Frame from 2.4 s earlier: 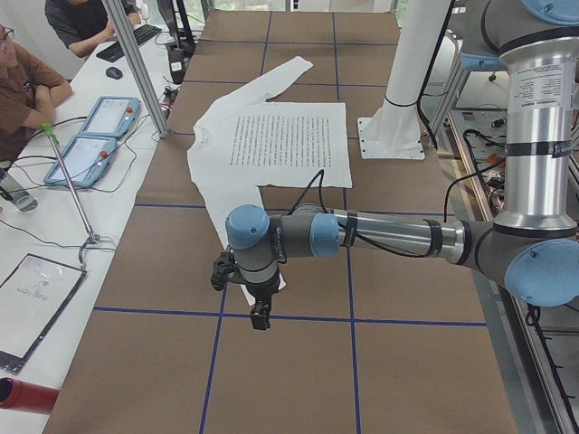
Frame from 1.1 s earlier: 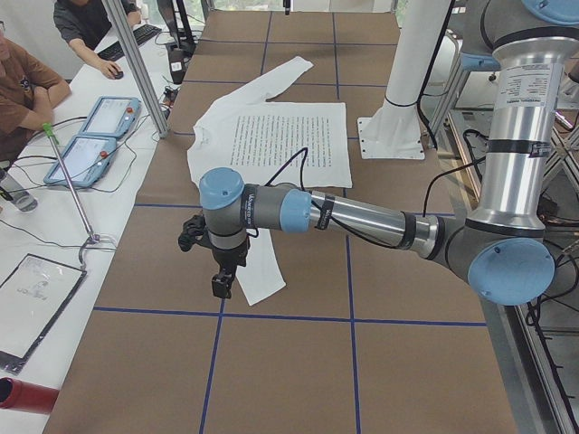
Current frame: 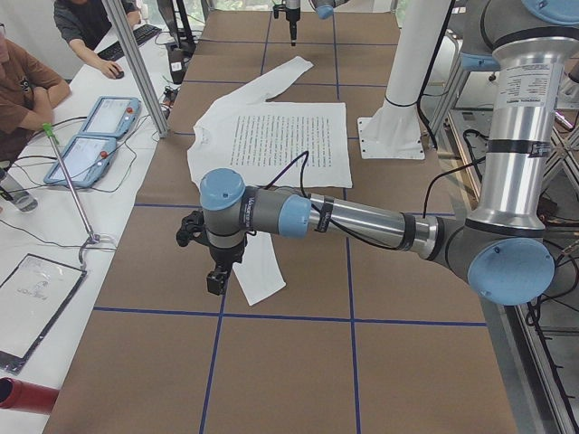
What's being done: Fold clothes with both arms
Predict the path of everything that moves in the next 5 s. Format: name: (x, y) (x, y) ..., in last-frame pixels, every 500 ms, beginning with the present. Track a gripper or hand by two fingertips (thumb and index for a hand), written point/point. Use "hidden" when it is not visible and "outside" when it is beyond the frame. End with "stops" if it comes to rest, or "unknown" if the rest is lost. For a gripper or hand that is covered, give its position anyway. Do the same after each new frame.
robot's right gripper: (294, 46)/(294, 38) (296, 58)/(295, 50) (298, 64)/(297, 56) (299, 63)/(299, 55) (300, 63)/(300, 56) (301, 62)/(301, 59) (299, 59)/(299, 59) (294, 55)/(294, 55) (270, 59)/(270, 59) (242, 62)/(242, 62) (227, 67)/(227, 67)

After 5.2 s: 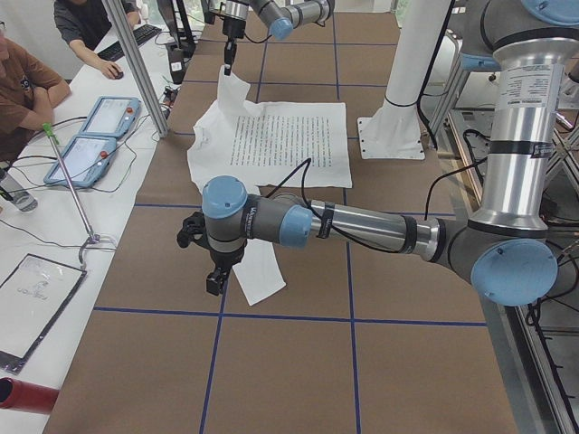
hand (person in black) on the left: (120, 70)/(119, 76) (120, 70)/(119, 76) (120, 70)/(119, 76) (120, 70)/(119, 76) (120, 70)/(119, 76) (120, 70)/(119, 76) (120, 70)/(119, 76) (120, 70)/(119, 76) (120, 70)/(119, 76) (119, 63)/(119, 69) (114, 45)/(116, 48)
robot's left gripper: (220, 290)/(237, 262) (221, 292)/(237, 264) (221, 294)/(237, 266) (221, 294)/(237, 266) (221, 294)/(237, 265) (221, 294)/(237, 265) (221, 295)/(237, 266) (221, 296)/(238, 267) (221, 296)/(237, 267) (218, 293)/(231, 264) (235, 287)/(240, 258)
robot's right gripper: (227, 73)/(227, 73) (229, 95)/(229, 95) (232, 101)/(232, 101) (238, 102)/(238, 102) (241, 113)/(241, 113) (239, 132)/(239, 132) (245, 152)/(245, 152) (248, 159)/(248, 158) (247, 161)/(245, 155) (246, 153)/(243, 141) (248, 116)/(247, 104)

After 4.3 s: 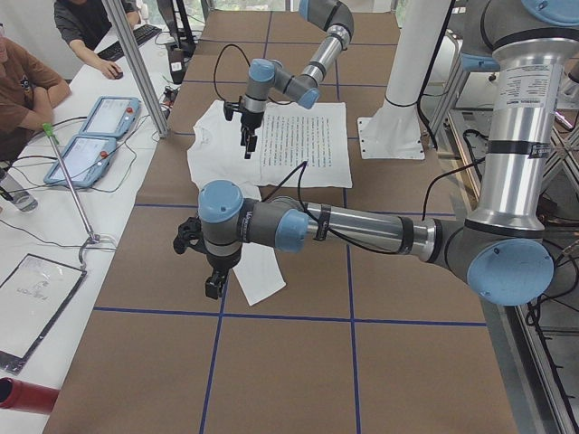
hand (person in black) on the left: (120, 70)/(119, 76) (116, 51)/(117, 56) (111, 34)/(115, 36) (114, 35)/(119, 37) (117, 36)/(122, 37) stops
hand (person in black) on the right: (129, 21)/(127, 24) (131, 22)/(133, 24) (133, 24)/(139, 25) stops
robot's left gripper: (219, 295)/(235, 266) (226, 290)/(234, 260) (246, 290)/(250, 263) (256, 300)/(260, 274) (256, 304)/(260, 278) (257, 305)/(261, 280) (258, 309)/(262, 284) (259, 309)/(262, 287) (259, 305)/(261, 291) (259, 303)/(260, 292) (258, 293)/(258, 292)
robot's right gripper: (247, 160)/(243, 148) (246, 129)/(245, 117) (252, 97)/(252, 86) (256, 74)/(257, 64) (261, 57)/(261, 47) stops

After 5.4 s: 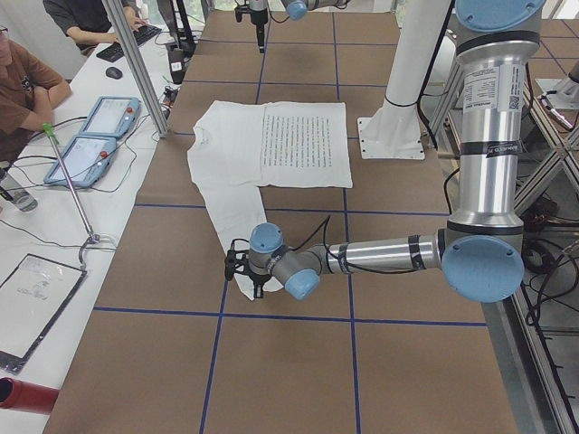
white long-sleeve printed shirt: (261, 163) (262, 158) (262, 154) (265, 147) (266, 142) (266, 141) (267, 140) (268, 142) stops
hand (person in black) on the left: (119, 36)/(124, 37) (119, 36)/(124, 37) (119, 36)/(124, 37) (119, 36)/(124, 37) (119, 36)/(124, 37) (119, 36)/(124, 37) (119, 36)/(124, 37) (119, 36)/(124, 37) (119, 36)/(124, 37) (119, 41)/(123, 42) (119, 56)/(119, 60)
robot's left gripper: (257, 288)/(257, 288) (252, 246)/(252, 246) (236, 171)/(236, 171) (232, 109)/(232, 109) (236, 78)/(236, 78) (247, 69)/(247, 68) (248, 70)/(248, 70) (258, 81)/(258, 80) (269, 96)/(269, 96) (271, 99)/(271, 99) (271, 105)/(269, 92)
robot's right gripper: (263, 53)/(263, 43) (264, 51)/(264, 41) (271, 48)/(271, 38) (278, 48)/(278, 39) (278, 48)/(278, 39) (277, 47)/(278, 38) (277, 47)/(277, 38) (276, 48)/(276, 38) (274, 49)/(275, 40) stops

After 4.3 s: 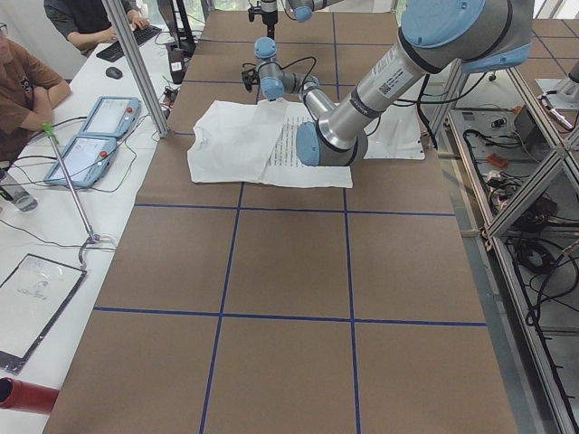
hand (person in black) on the left: (119, 35)/(124, 36) (119, 50)/(120, 54) (119, 65)/(117, 72) (118, 45)/(121, 48) (117, 46)/(120, 48) (116, 63)/(115, 68) (118, 66)/(117, 72) (119, 68)/(118, 74) stops
robot's left gripper: (271, 100)/(270, 100) (271, 102)/(270, 94) (273, 113)/(270, 95) (284, 126)/(283, 108) (293, 145)/(293, 127) (299, 162)/(300, 143) stops
robot's right gripper: (273, 50)/(274, 41) (272, 50)/(273, 41) (272, 51)/(273, 43) (281, 59)/(282, 52) (302, 73)/(303, 65) (328, 92)/(329, 83) (340, 102)/(341, 92) (343, 106)/(343, 96) stops

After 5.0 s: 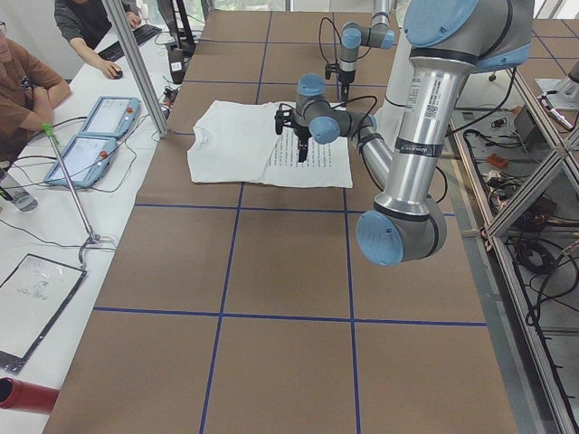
robot's left gripper: (301, 162)/(301, 143) (301, 161)/(301, 143) (301, 161)/(301, 142) (301, 161)/(301, 142) (301, 161)/(301, 142) (313, 165)/(310, 146) (340, 172)/(334, 155) (342, 184)/(337, 169) (346, 187)/(341, 174) (346, 189)/(343, 178) (347, 189)/(344, 179)
robot's right gripper: (344, 107)/(344, 101) (344, 107)/(344, 102) (344, 107)/(344, 102) (344, 106)/(344, 103) (344, 104)/(344, 104) (342, 102)/(342, 102) (341, 98)/(341, 98) stops

